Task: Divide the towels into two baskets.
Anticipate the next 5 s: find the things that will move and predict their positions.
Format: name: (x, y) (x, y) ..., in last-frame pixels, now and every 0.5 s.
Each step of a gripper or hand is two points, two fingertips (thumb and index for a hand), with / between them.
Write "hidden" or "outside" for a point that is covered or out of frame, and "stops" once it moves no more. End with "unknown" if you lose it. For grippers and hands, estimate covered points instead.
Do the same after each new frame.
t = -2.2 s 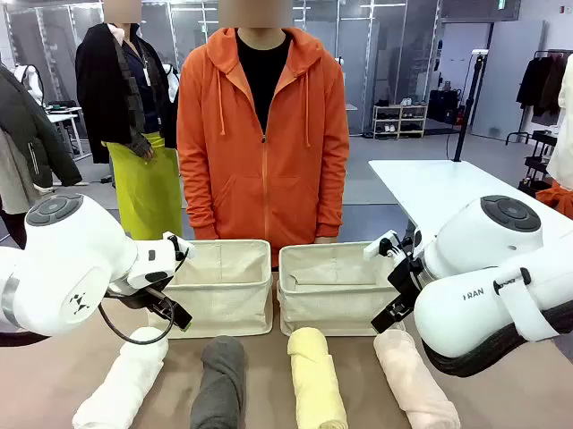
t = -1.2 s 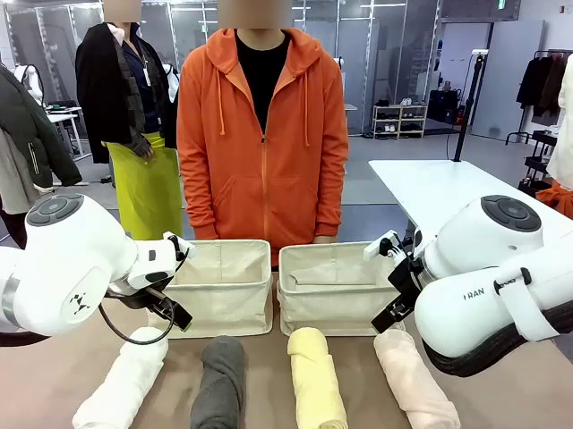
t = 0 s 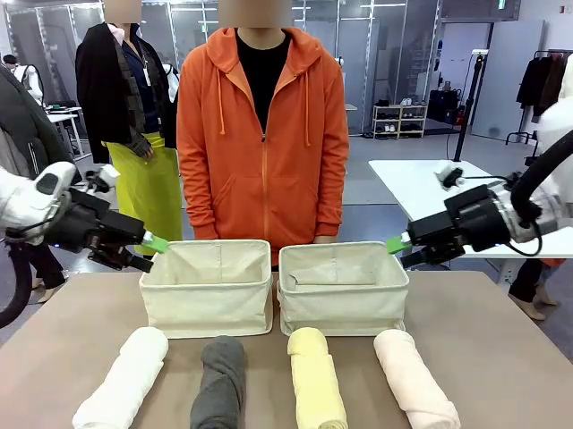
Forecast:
hand on the left: (218, 263)/(212, 274) (218, 263)/(213, 274) (220, 263)/(214, 274) (227, 262)/(222, 274) (238, 261)/(233, 273) (244, 261)/(238, 273) (240, 258)/(235, 270) (227, 256)/(222, 269) (218, 256)/(213, 268) stops
hand on the right: (315, 260)/(320, 273) (316, 260)/(320, 273) (317, 260)/(322, 272) (325, 241)/(331, 255) (335, 217)/(345, 234) (338, 224)/(352, 247) (335, 225)/(347, 249) (329, 227)/(342, 251) (324, 228)/(339, 252) stops
robot's left gripper: (167, 250)/(154, 267) (82, 220)/(77, 248) outside outside stops
robot's right gripper: (399, 264)/(386, 249) (490, 250)/(482, 224) outside outside outside outside outside (506, 262)/(484, 240) (459, 302)/(426, 290) (445, 337)/(407, 331) (432, 362)/(392, 359)

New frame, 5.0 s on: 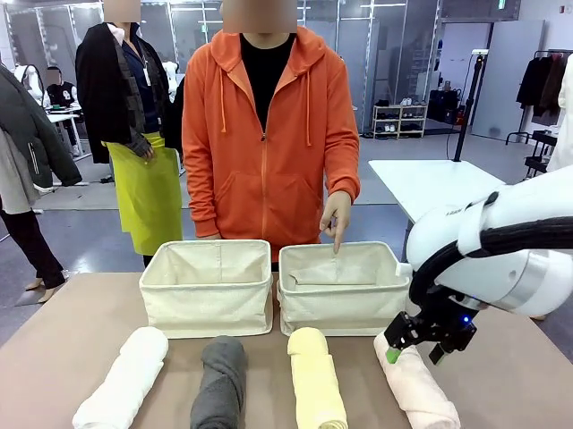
rolled pale pink towel: (415, 383) (415, 383) (415, 383) (424, 372) (423, 337) (425, 332) (414, 314) (379, 279) (353, 263) (342, 259) (335, 252)
hand on the right: (321, 229)/(336, 253) (322, 230)/(338, 255) (323, 230)/(340, 256) (324, 230)/(341, 256) (322, 228)/(338, 253) (322, 228)/(339, 252) (322, 227)/(339, 252) (322, 225)/(337, 249) (324, 233)/(335, 252) (326, 246)/(333, 261) (326, 256)/(331, 268)
robot's right gripper: (432, 362)/(392, 359) (426, 386)/(388, 386) (416, 393)/(398, 395) (419, 383)/(404, 387) (421, 337)/(417, 349) (422, 343)/(425, 357) (419, 336)/(421, 350) (376, 279)/(382, 291) (349, 265)/(355, 275) (338, 261)/(343, 270) (334, 249)/(340, 262)

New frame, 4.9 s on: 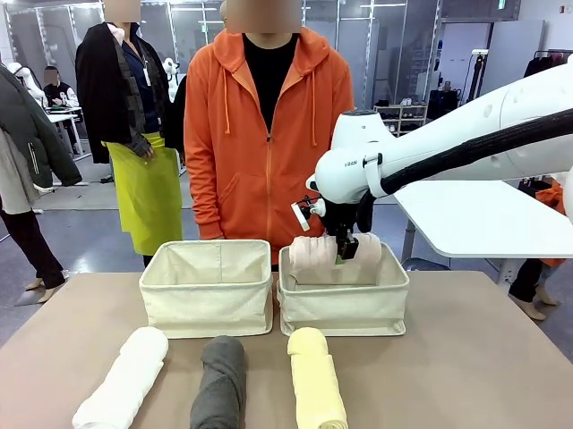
rolled pale pink towel: (335, 253) (337, 255) (340, 282) stops
hand on the left: (223, 259)/(218, 272) (223, 259)/(217, 272) (221, 259)/(216, 272) (221, 259)/(216, 272) (221, 259)/(216, 272) (221, 259)/(216, 272) (222, 259)/(217, 271) (224, 258)/(218, 270) (225, 257)/(220, 270) (227, 257)/(222, 270) (225, 246)/(220, 260)
robot's right gripper: (333, 253)/(339, 262) (334, 243)/(344, 263) (336, 239)/(346, 261) (335, 242)/(345, 263) (335, 242)/(345, 263) (343, 227)/(353, 248) (389, 224)/(395, 239) (462, 247)/(462, 251) (552, 280)/(563, 267) outside outside

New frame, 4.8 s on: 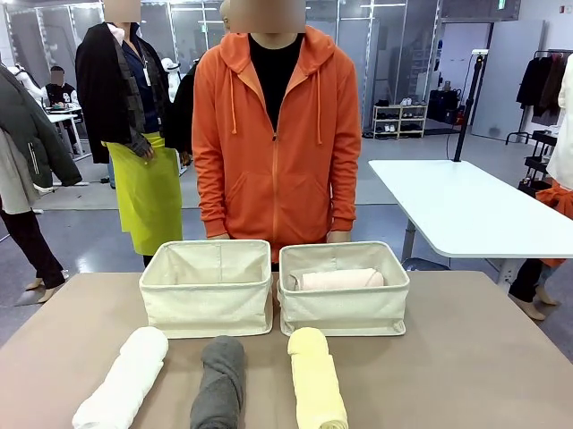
hand on the left: (228, 256)/(223, 269) (221, 229)/(215, 247) (218, 223)/(210, 244) (217, 226)/(208, 248) (212, 224)/(204, 248) (208, 227)/(200, 251) stops
hand on the right: (329, 255)/(334, 267) (343, 253)/(348, 266) (354, 252)/(359, 265) (352, 254)/(357, 266) (337, 256)/(343, 268) (330, 254)/(335, 267) stops
robot's left gripper: outside outside outside outside outside (52, 267)/(26, 286) (94, 300)/(59, 312) (134, 324)/(99, 332) (148, 350)/(112, 353) (146, 369)/(111, 371) (146, 367)/(110, 368)

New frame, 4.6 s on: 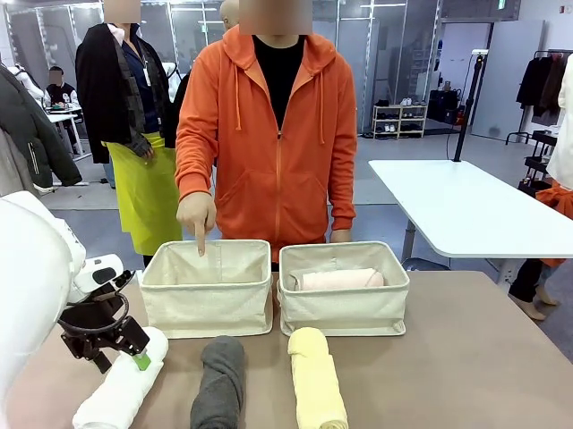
rolled white towel: (123, 383) (123, 383) (123, 383) (123, 383) (124, 383) (130, 360) (127, 341) (136, 331) (147, 315) (181, 266) (194, 251)
robot's left gripper: (146, 368)/(110, 370) (146, 368)/(111, 370) (151, 381)/(116, 381) (148, 390)/(120, 389) (141, 390)/(131, 390) (151, 366)/(138, 367) (137, 345)/(130, 339) (151, 330)/(149, 319) (151, 328)/(150, 317) (179, 275)/(186, 261) (192, 251)/(198, 240)

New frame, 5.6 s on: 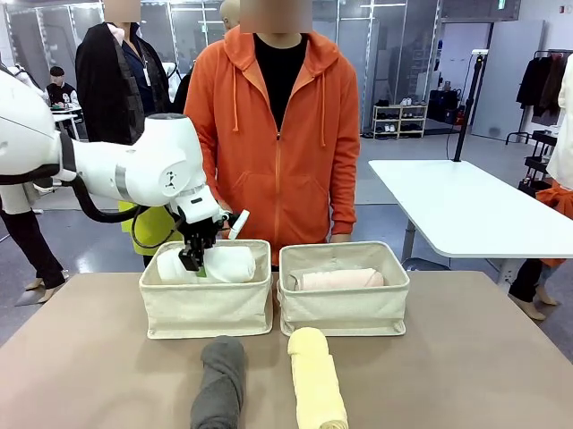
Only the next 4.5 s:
rolled white towel: (206, 265) (206, 272) (209, 290) stops
hand on the left: (227, 245)/(220, 263) (226, 259)/(220, 272) (225, 260)/(219, 273) (223, 260)/(218, 272) (222, 259)/(216, 272) (221, 259)/(216, 271) (222, 259)/(216, 271) (222, 258)/(217, 271) (224, 258)/(218, 271) (220, 229)/(216, 237)
robot's left gripper: (202, 273)/(209, 263) (199, 285)/(213, 262) (199, 282)/(212, 260) (199, 282)/(212, 259) (200, 282)/(213, 260) (203, 271)/(214, 249) (153, 232)/(163, 227) (58, 253)/(76, 259) outside/(13, 317) outside/(3, 327)

